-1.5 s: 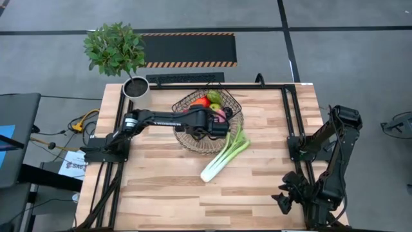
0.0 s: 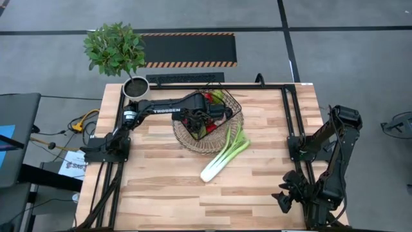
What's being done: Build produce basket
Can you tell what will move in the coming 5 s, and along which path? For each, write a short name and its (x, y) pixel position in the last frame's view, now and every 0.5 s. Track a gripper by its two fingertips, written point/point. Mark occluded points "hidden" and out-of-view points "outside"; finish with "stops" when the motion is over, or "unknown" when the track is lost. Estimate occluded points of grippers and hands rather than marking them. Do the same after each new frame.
green and white leek: (227, 154) (227, 154) (227, 154) (226, 154) (226, 155) (231, 156) (237, 157) (245, 145) (218, 141) (102, 171) (193, 183)
robot's left gripper: (186, 117)/(198, 118) (194, 112)/(206, 116) (216, 143)/(224, 154) (217, 157)/(224, 167) (216, 164)/(221, 169) (222, 171)/(223, 173) (234, 168)/(235, 170) (234, 149)/(236, 151) (234, 154)/(234, 157) (128, 217)/(117, 224) (191, 204)/(186, 213)

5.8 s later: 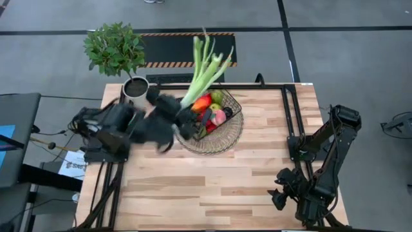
green and white leek: (200, 81) (206, 94) (209, 106) (210, 107) (208, 107) stops
robot's left gripper: (188, 98)/(192, 103) (197, 99)/(199, 104) (199, 106)/(199, 111) (200, 108)/(200, 113) (193, 107)/(193, 114) (194, 106)/(195, 115) (194, 101)/(195, 114) (206, 98)/(211, 112) (180, 96)/(179, 115) (164, 107)/(161, 124) (158, 126)/(153, 138)
robot's right gripper: (267, 191)/(274, 181) (267, 188)/(275, 179) (267, 187)/(275, 178) (267, 186)/(276, 178) (268, 186)/(276, 178) (268, 186)/(277, 178) (268, 186)/(276, 178) (263, 176)/(270, 167) (269, 119)/(276, 108) (278, 112)/(283, 104) (270, 125)/(275, 119)

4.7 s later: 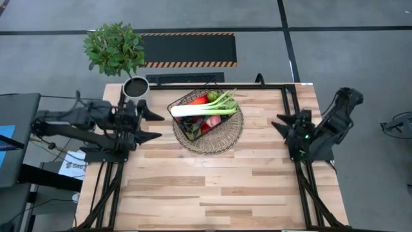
robot's left gripper: (165, 119)/(162, 134) (154, 128)/(149, 140) (160, 136)/(156, 146) (162, 135)/(159, 145) stops
robot's right gripper: (272, 122)/(277, 114) (268, 128)/(273, 121) (266, 137)/(269, 131) (266, 138)/(268, 131) (264, 143)/(267, 135) (263, 146)/(266, 137) (264, 139)/(267, 133) (262, 127)/(264, 122) (263, 126)/(263, 117) (257, 130)/(258, 121) (257, 130)/(258, 121)

